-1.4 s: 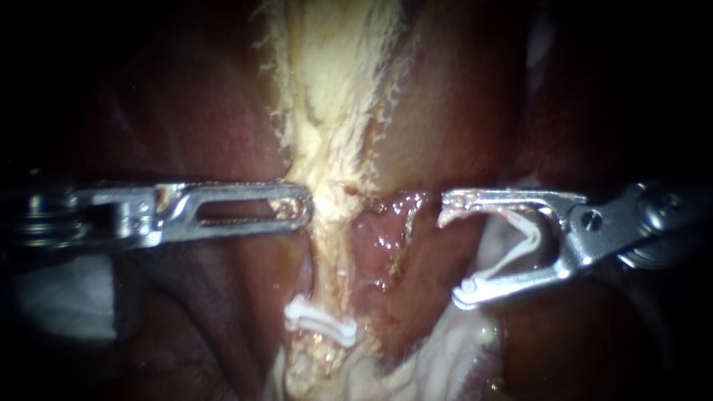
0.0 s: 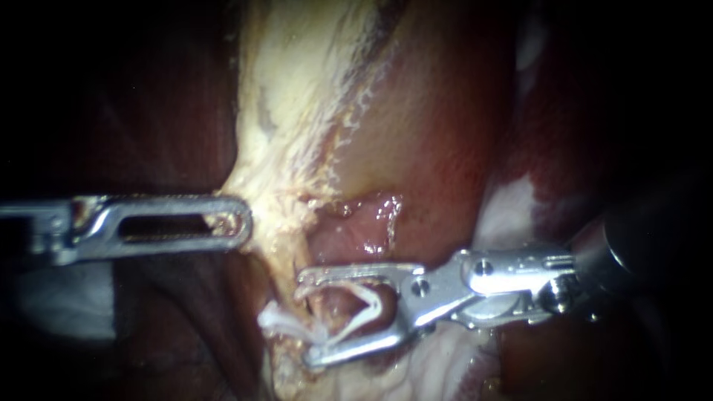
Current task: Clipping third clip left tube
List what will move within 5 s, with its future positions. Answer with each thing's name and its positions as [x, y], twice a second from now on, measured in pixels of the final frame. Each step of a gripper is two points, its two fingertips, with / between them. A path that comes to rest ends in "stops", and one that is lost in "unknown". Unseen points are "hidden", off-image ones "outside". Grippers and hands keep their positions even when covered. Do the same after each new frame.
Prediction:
white surgical clip: [340, 312] [325, 293] [311, 292] [316, 283] [315, 286] [308, 306] [315, 312] [284, 317] [274, 324] [265, 315] [262, 304]
white surgical clip: [293, 326] [284, 324] [276, 325] [278, 323] [278, 324] [276, 332] [280, 336] [268, 338] [276, 341] [277, 334] [283, 330]
pale tissue tube: [287, 282] [276, 283] [269, 285] [272, 283] [271, 284] [268, 288] [271, 290] [258, 291] [270, 292] [271, 287] [274, 283]
right gripper: [299, 281]/[308, 360] [285, 265]/[292, 340] [280, 263]/[271, 339] [287, 254]/[269, 331] [286, 257]/[270, 334] [277, 275]/[272, 353] [282, 283]/[283, 360] [249, 291]/[252, 366] [226, 304]/[245, 377] [215, 292]/[231, 363] [211, 283]/[223, 348]

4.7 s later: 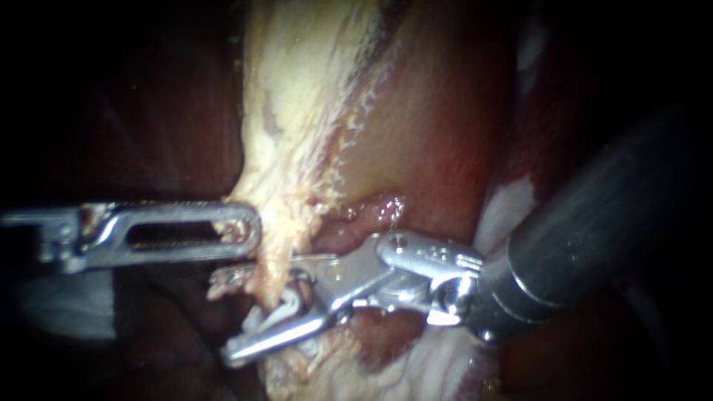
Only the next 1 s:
white surgical clip: [261, 311] [263, 300] [272, 287]
white surgical clip: [277, 331] [287, 330] [292, 331]
right gripper: [211, 287]/[225, 358] [212, 281]/[222, 341] [226, 288]/[231, 304]

